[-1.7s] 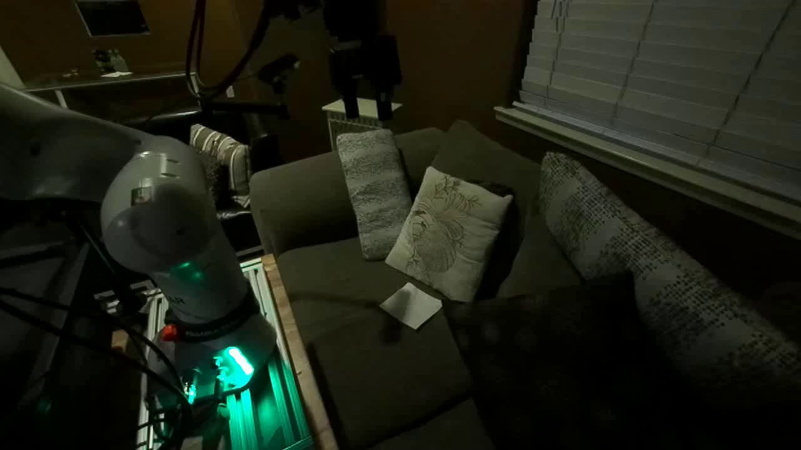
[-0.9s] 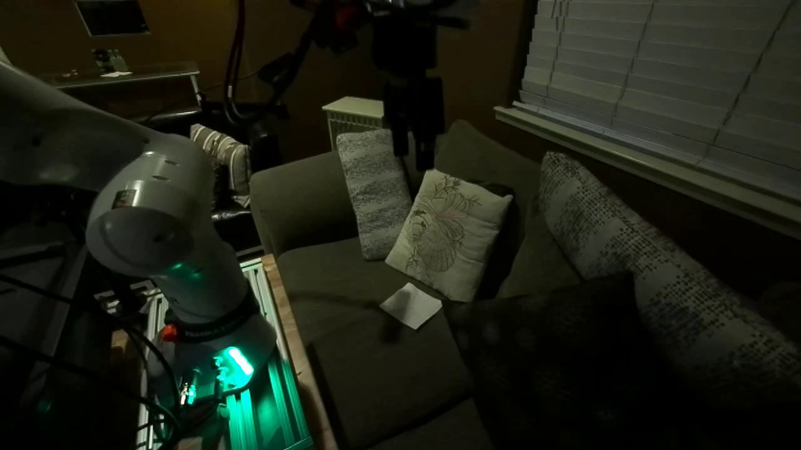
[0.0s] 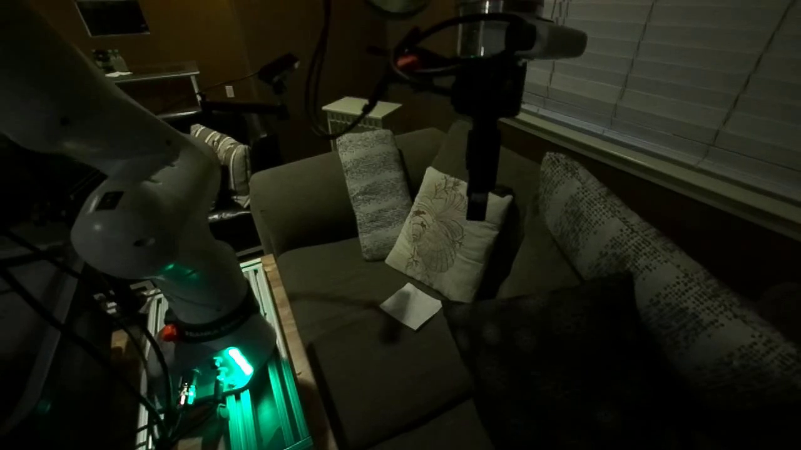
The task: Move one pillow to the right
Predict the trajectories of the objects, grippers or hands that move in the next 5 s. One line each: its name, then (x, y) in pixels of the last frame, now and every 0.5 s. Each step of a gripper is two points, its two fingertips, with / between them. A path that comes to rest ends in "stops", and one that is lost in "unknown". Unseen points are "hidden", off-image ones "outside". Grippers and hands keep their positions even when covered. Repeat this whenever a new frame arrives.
black robot gripper: (477, 210)/(476, 221) (533, 208)/(531, 220) (586, 214)/(589, 221) (625, 269)/(663, 241) (661, 291)/(703, 259) (672, 286)/(712, 255) (647, 264)/(683, 243) (633, 264)/(665, 247) (635, 270)/(662, 253) (645, 271)/(666, 257) (654, 273)/(669, 261)

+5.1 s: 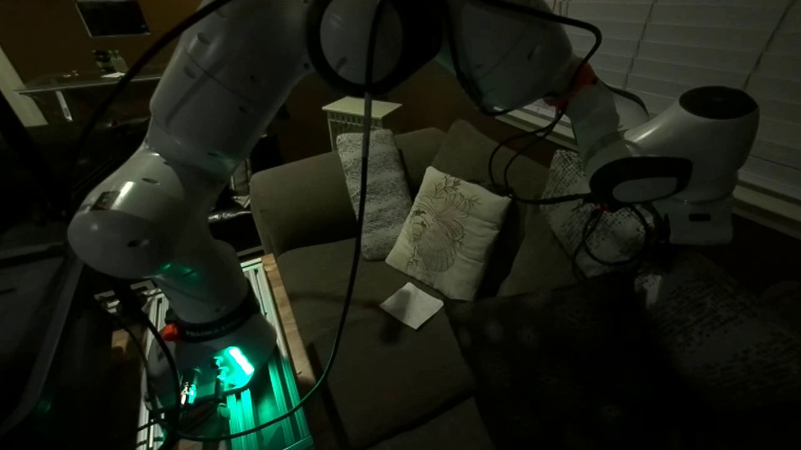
black and white patterned pillow: (663, 283) (679, 317) (695, 351) (694, 386) (628, 423) (588, 440) hidden hidden (477, 427) (482, 442) (487, 442)
black robot gripper: (657, 274)/(670, 262) (672, 323)/(685, 312) (687, 373)/(701, 362) (698, 413)/(713, 402) outside outside outside outside outside outside outside

